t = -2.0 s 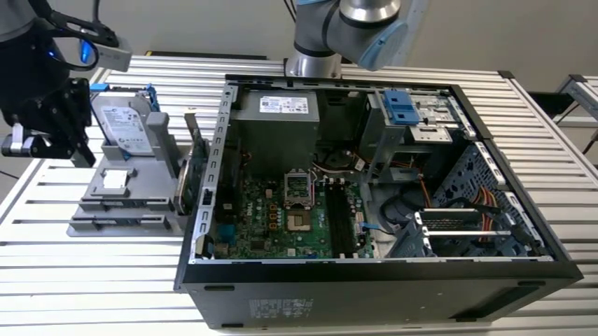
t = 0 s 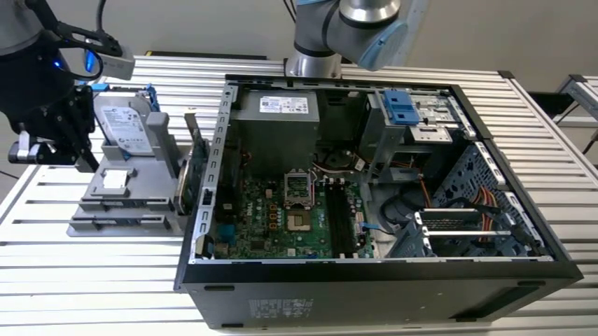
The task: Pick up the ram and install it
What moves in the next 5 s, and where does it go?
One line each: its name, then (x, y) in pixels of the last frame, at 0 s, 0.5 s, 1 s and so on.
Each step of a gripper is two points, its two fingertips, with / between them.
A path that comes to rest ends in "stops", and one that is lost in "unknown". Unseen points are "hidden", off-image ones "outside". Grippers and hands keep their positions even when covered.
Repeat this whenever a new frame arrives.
gripper: (90, 169)/(90, 169) (90, 169)/(90, 169) (98, 139)/(71, 189) (98, 139)/(71, 189) (98, 139)/(71, 189) (99, 140)/(71, 190) (99, 141)/(72, 191) stops

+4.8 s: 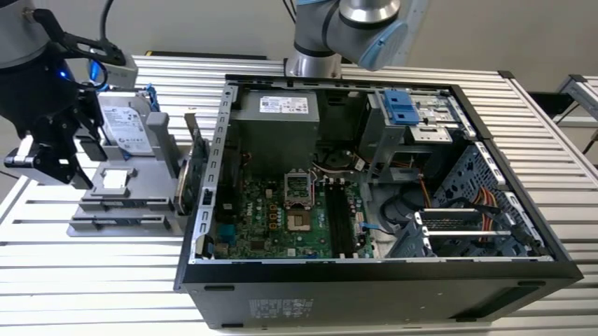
gripper: (101, 144)/(75, 194) (102, 145)/(76, 196) (102, 146)/(77, 196) (103, 147)/(77, 197) (104, 148)/(78, 198) (104, 149)/(79, 199) (105, 150)/(80, 200) stops

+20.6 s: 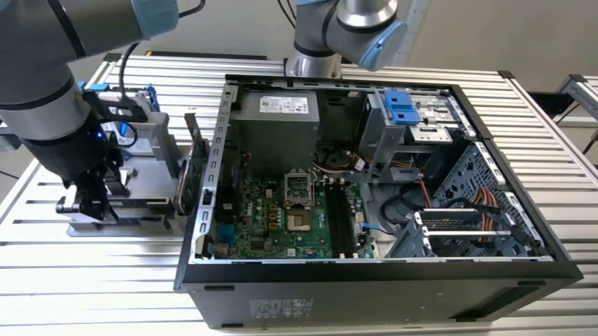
gripper: (120, 180)/(104, 228) (120, 182)/(104, 230) (120, 185)/(104, 233) (122, 187)/(106, 235) (122, 190)/(107, 238) (123, 192)/(108, 239) (123, 194)/(109, 241) (124, 195)/(109, 242) (124, 195)/(110, 242) (124, 195)/(110, 242) (120, 222)/(120, 222)

